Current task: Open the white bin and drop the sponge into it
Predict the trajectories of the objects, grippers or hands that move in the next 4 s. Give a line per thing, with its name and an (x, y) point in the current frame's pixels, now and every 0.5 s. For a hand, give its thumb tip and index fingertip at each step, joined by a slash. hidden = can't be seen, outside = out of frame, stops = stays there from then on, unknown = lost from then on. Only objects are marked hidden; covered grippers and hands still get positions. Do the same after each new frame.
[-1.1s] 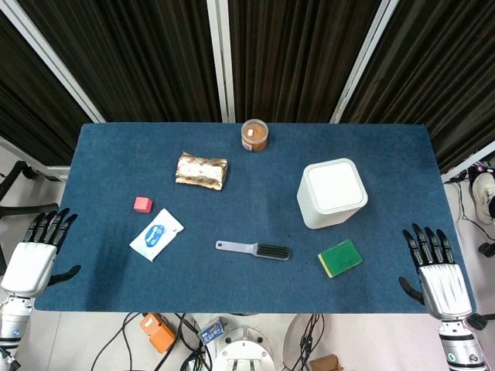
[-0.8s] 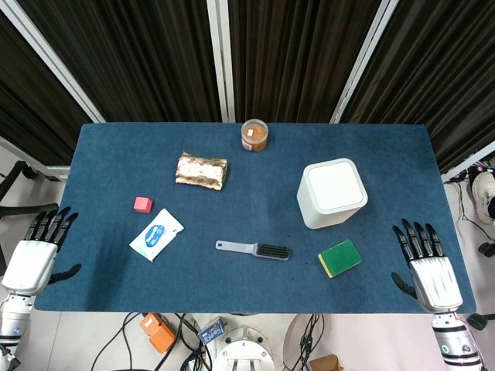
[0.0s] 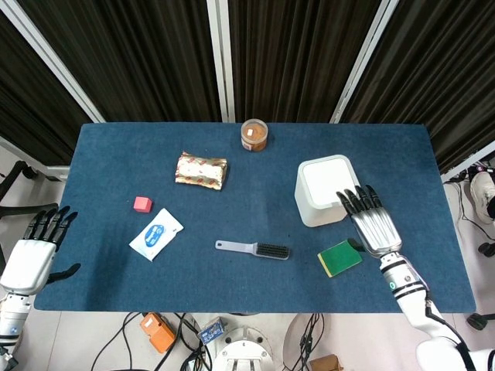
green and yellow sponge: (340, 258) (340, 258) (340, 258) (340, 258) (346, 258) (360, 223) (332, 182) (329, 202) (328, 202)
right robot hand: (348, 239)/(337, 192) (353, 238)/(346, 189) (358, 287)/(339, 243) (340, 274)/(322, 236) (346, 269)/(338, 240) (358, 237)/(354, 206) (330, 196)/(326, 153) (341, 209)/(336, 161) (407, 284)/(409, 238)

